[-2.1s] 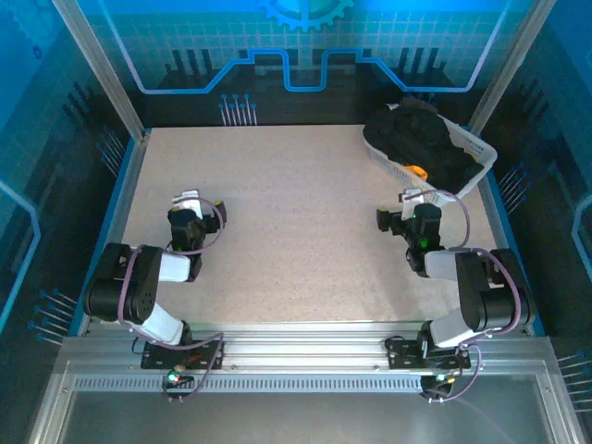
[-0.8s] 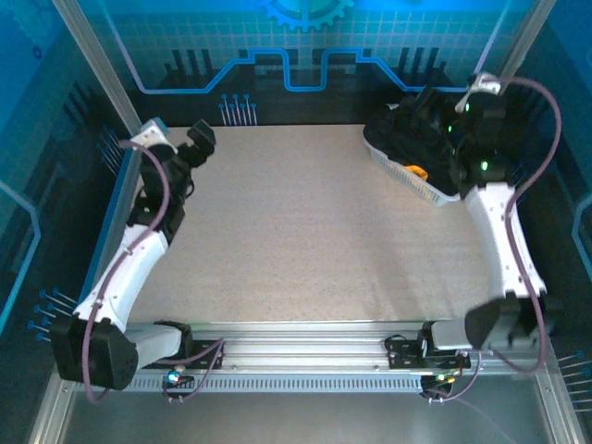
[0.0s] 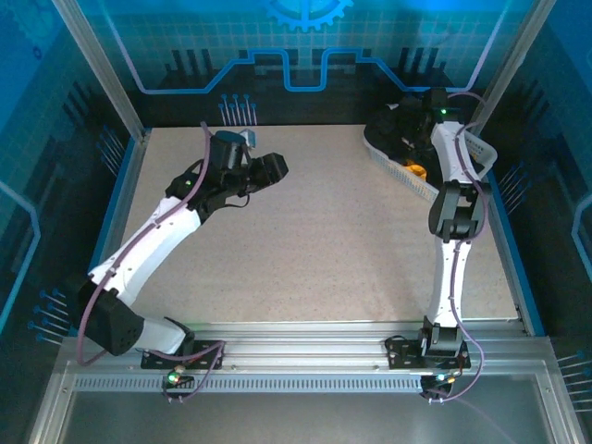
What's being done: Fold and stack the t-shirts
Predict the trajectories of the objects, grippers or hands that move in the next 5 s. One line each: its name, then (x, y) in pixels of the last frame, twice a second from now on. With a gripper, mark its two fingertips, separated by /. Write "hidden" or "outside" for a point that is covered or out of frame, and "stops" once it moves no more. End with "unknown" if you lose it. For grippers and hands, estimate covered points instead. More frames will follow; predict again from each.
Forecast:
black t-shirt: (420, 145) (422, 111) (324, 167) (265, 228) (262, 228) (269, 226) (293, 227) (306, 227) (308, 227) (309, 227) (319, 223)
robot's left gripper: (267, 175)/(284, 167) (265, 178)/(280, 171) (219, 182)/(239, 171) (186, 225)/(203, 211) (200, 255)/(211, 240) (193, 263)/(201, 250) (202, 249)/(212, 235) (217, 249)/(233, 237) (215, 231)/(231, 222) (216, 238)/(229, 231) (222, 224)/(222, 224)
robot's right gripper: (409, 147)/(410, 148) (429, 58)/(430, 58) (299, 113)/(303, 113) (308, 209)/(326, 207) (303, 241)/(321, 240) (312, 236)/(313, 236) (373, 168)/(374, 168) (370, 184)/(389, 187) (375, 254)/(394, 259) (372, 254)/(389, 261) (397, 230)/(398, 230)

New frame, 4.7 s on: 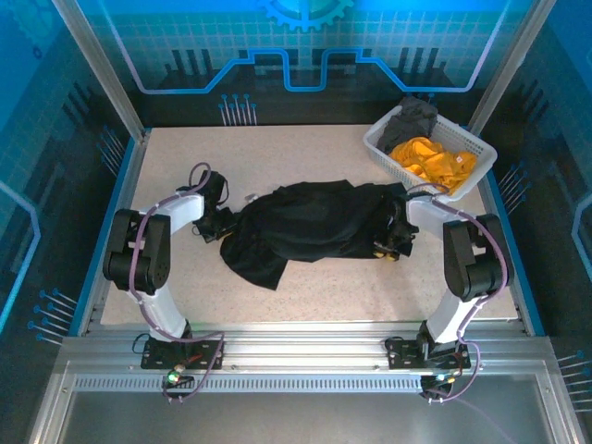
black t-shirt: (310, 227) (326, 219) (334, 222) (335, 223) (333, 223) (333, 224) (333, 226) (332, 226) (332, 226) (332, 226) (320, 207)
robot's left gripper: (226, 235)/(227, 234) (218, 218)/(219, 218) (216, 245)/(227, 236) (229, 255)/(239, 248) (236, 232)/(237, 231) (238, 226)/(239, 226) (224, 232)/(230, 227) (216, 254)/(226, 246) (233, 264)/(243, 257) (241, 242)/(248, 239) (241, 213)/(241, 212)
robot's right gripper: (380, 255)/(385, 257) (427, 224)/(427, 225) (436, 237)/(437, 237) (432, 237)/(433, 238) (431, 237)/(432, 237) (438, 228)/(439, 228) (434, 228)/(434, 229) (426, 230)/(426, 230) (425, 231)/(426, 231) (425, 233)/(425, 234) (423, 224)/(424, 224)

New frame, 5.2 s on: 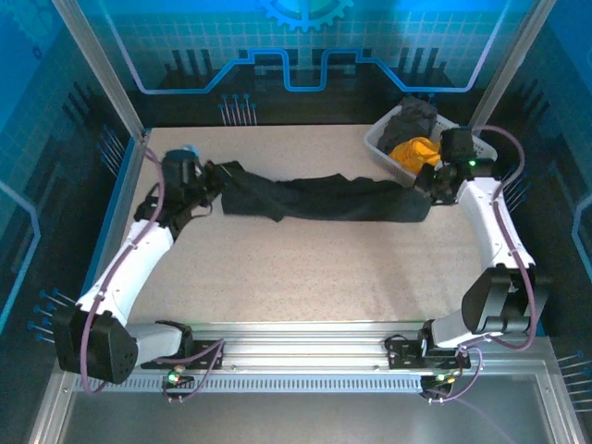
black t-shirt: (314, 197) (279, 143) (264, 173) (277, 225) (274, 226) (274, 223) (276, 207) (267, 134) (263, 166) (239, 96) (246, 141)
robot's left gripper: (225, 174)/(225, 174) (156, 86)/(156, 86) (159, 162)/(159, 161) (189, 263)/(189, 262) (188, 252)/(188, 252) (187, 241)/(187, 241) (186, 209)/(186, 209) (120, 108)/(120, 107) (112, 67)/(112, 66) (116, 33)/(116, 33) (166, 189)/(165, 178)
robot's right gripper: (423, 189)/(424, 190) (415, 91)/(415, 92) (406, 196)/(407, 197) (396, 270)/(408, 285) (391, 262)/(399, 273) (389, 253)/(396, 263) (380, 207)/(381, 207) (414, 82)/(414, 83) (397, 47)/(397, 47) (373, 30)/(373, 31) (387, 157)/(390, 161)

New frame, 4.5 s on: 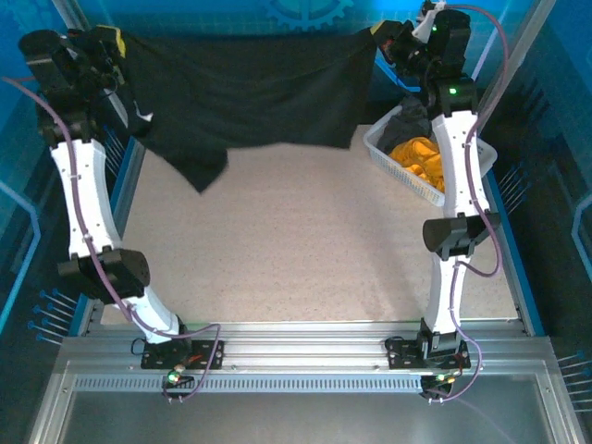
black t-shirt: (239, 96) (246, 141) (253, 186) (256, 204) (256, 205) (255, 205) (262, 216) (267, 215) (266, 207) (264, 203) (263, 202)
robot's left gripper: (115, 32)/(115, 32) (167, 192)/(166, 181) (195, 279)/(203, 261) (208, 311)/(216, 296) (213, 295)/(213, 295) (206, 293)/(206, 293) (198, 310)/(198, 309) (197, 259)/(197, 258) (186, 228)/(186, 228) (185, 215)/(185, 215) (187, 204)/(188, 203)
robot's right gripper: (373, 30)/(374, 31) (386, 159)/(390, 164) (378, 216)/(392, 226) (371, 230)/(385, 239) (376, 226)/(389, 235) (381, 228)/(382, 229) (394, 264)/(394, 264) (389, 235)/(389, 236) (377, 207)/(378, 208) (371, 201)/(372, 201) (367, 195)/(372, 198)

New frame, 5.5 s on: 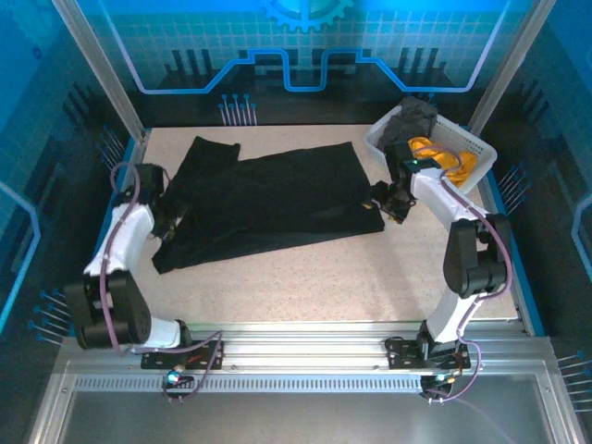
black t-shirt: (263, 202) (264, 202) (271, 206) (279, 217) (288, 228) (288, 228) (288, 228) (288, 228) (288, 228) (276, 233) (264, 239)
robot's left gripper: (171, 231)/(184, 214) (167, 270)/(175, 254) (169, 260)/(173, 252) (170, 285)/(173, 279) (191, 262)/(199, 244) (230, 269)/(235, 256) (244, 233)/(244, 233) (257, 229)/(259, 227) (232, 230)/(241, 223) (207, 265)/(211, 258) (183, 259)/(189, 247)
robot's right gripper: (369, 207)/(388, 217) (367, 226)/(381, 233) (387, 243)/(387, 243) (399, 269)/(399, 269) (381, 238)/(398, 248) (334, 220)/(349, 228) (337, 218)/(351, 226) (337, 217)/(350, 225) (349, 226)/(360, 233) (353, 262)/(363, 265) (332, 256)/(346, 259)

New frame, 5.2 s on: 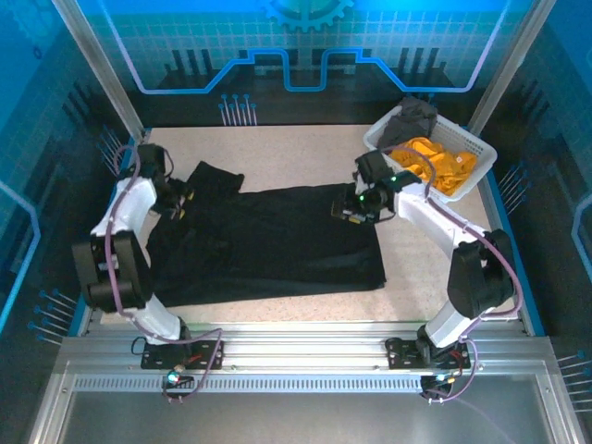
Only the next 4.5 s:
black t-shirt: (260, 241) (260, 241) (260, 241) (260, 241) (260, 241) (260, 241) (260, 241) (262, 249) (262, 263) (263, 265)
robot's left gripper: (182, 211)/(189, 199) (186, 174)/(194, 162) (193, 168)/(202, 157) (201, 171)/(202, 171) (204, 166)/(204, 166) (206, 169)/(207, 169) (198, 167)/(198, 167) (172, 209)/(172, 209) (164, 261)/(164, 260) (167, 279)/(167, 279)
robot's right gripper: (336, 214)/(350, 218) (340, 189)/(353, 194) (342, 193)/(355, 198) (339, 187)/(353, 193) (353, 183)/(366, 188) (350, 184)/(360, 187) (359, 187)/(360, 187) (367, 191)/(368, 191) (374, 233)/(374, 233) (376, 237)/(380, 238)

